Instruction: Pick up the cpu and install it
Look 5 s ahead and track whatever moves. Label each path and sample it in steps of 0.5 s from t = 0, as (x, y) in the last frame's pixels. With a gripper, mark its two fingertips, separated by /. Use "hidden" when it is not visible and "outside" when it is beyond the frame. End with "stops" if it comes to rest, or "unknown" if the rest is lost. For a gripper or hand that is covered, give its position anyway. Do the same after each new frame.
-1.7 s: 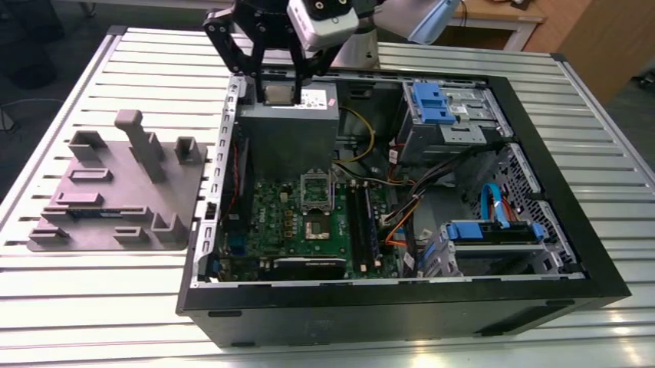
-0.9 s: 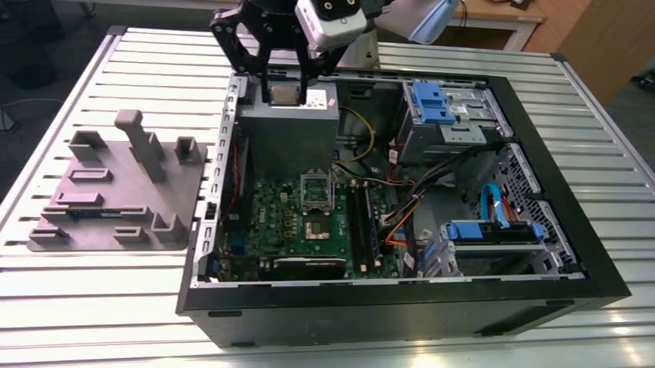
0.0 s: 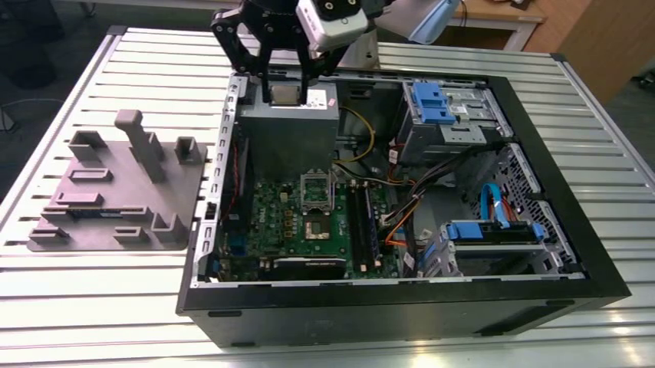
silver square CPU: (285, 95) (292, 95) (300, 95) (311, 96) (319, 96) (319, 97) (319, 98) (319, 99) (319, 104) (319, 109) (319, 111)
gripper: (304, 99)/(273, 98) (306, 99)/(275, 98) (317, 100)/(286, 98) (328, 100)/(297, 99) (337, 100)/(307, 99) (337, 100)/(307, 99) (337, 101)/(307, 99) (337, 103)/(307, 102) (337, 109)/(307, 108) (337, 116)/(307, 114) (337, 116)/(307, 115)

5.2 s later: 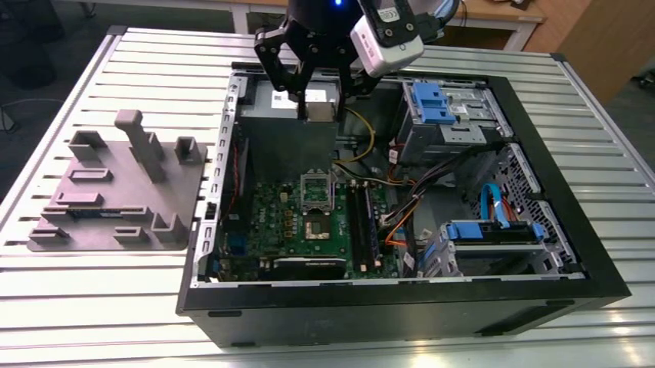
silver square CPU: (319, 111) (319, 112) (320, 115) (320, 120) (320, 123) (320, 125) (320, 128) stops
gripper: (337, 116)/(307, 115) (337, 116)/(307, 115) (338, 118)/(307, 117) (338, 122)/(307, 121) (338, 126)/(306, 125) (338, 129)/(306, 128) (338, 131)/(306, 130) stops

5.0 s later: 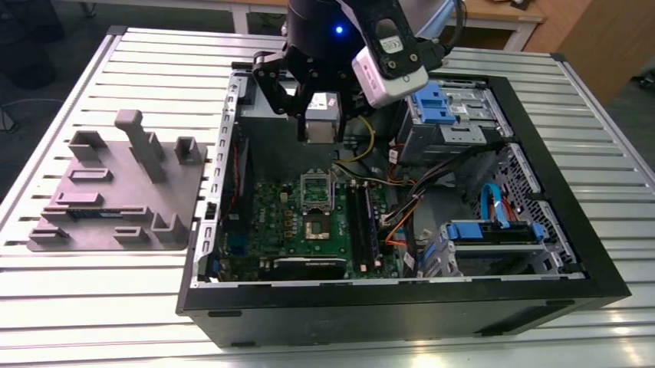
silver square CPU: (320, 132) (321, 135) (321, 137) (321, 140) (321, 143) (322, 146) (322, 150) (322, 153) (322, 157) stops
gripper: (338, 136)/(306, 135) (338, 140)/(306, 139) (338, 145)/(307, 144) (338, 147)/(308, 146) (338, 147)/(308, 146) (338, 147)/(308, 146) (338, 150)/(308, 150) (339, 156)/(308, 155) (339, 161)/(309, 160) (338, 164)/(309, 164) (338, 167)/(309, 166)

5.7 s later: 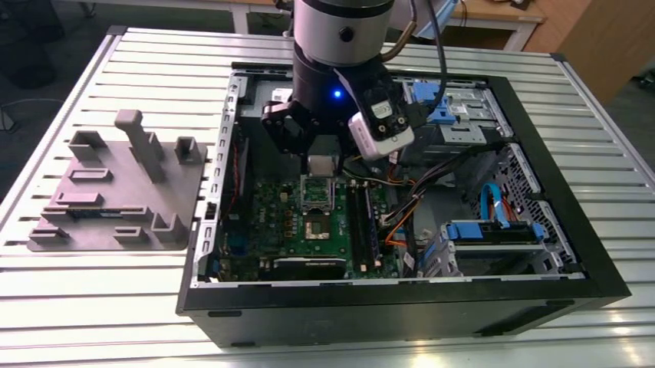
silver square CPU: (321, 166) (321, 166) (321, 168) (320, 171) (320, 175) (320, 179) (319, 184) (319, 188) stops
gripper: (337, 169)/(309, 168) (337, 169)/(309, 168) (337, 170)/(308, 169) (337, 173)/(308, 173) (336, 177)/(308, 176) (336, 181)/(308, 180) (335, 187)/(308, 186) (334, 191)/(308, 190) stops

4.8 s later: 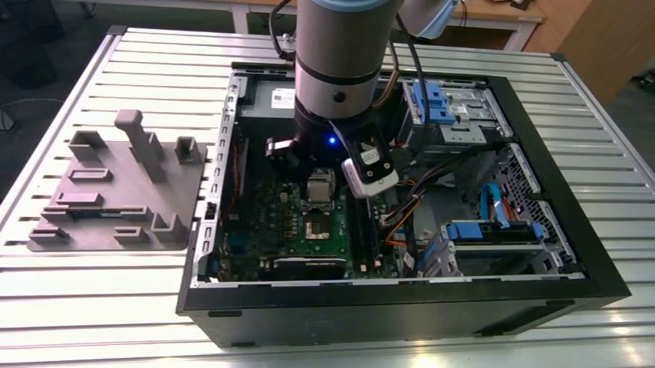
silver square CPU: (318, 191) (318, 195) (318, 198) (318, 202) (318, 205) (318, 208) (317, 212) (317, 216) (317, 219) stops
gripper: (334, 194)/(308, 193) (334, 194)/(308, 193) (333, 198)/(307, 197) (334, 203)/(308, 202) (333, 206)/(307, 206) (332, 209)/(307, 209) (332, 214)/(307, 213) (331, 217)/(307, 217) (331, 221)/(306, 221) stops

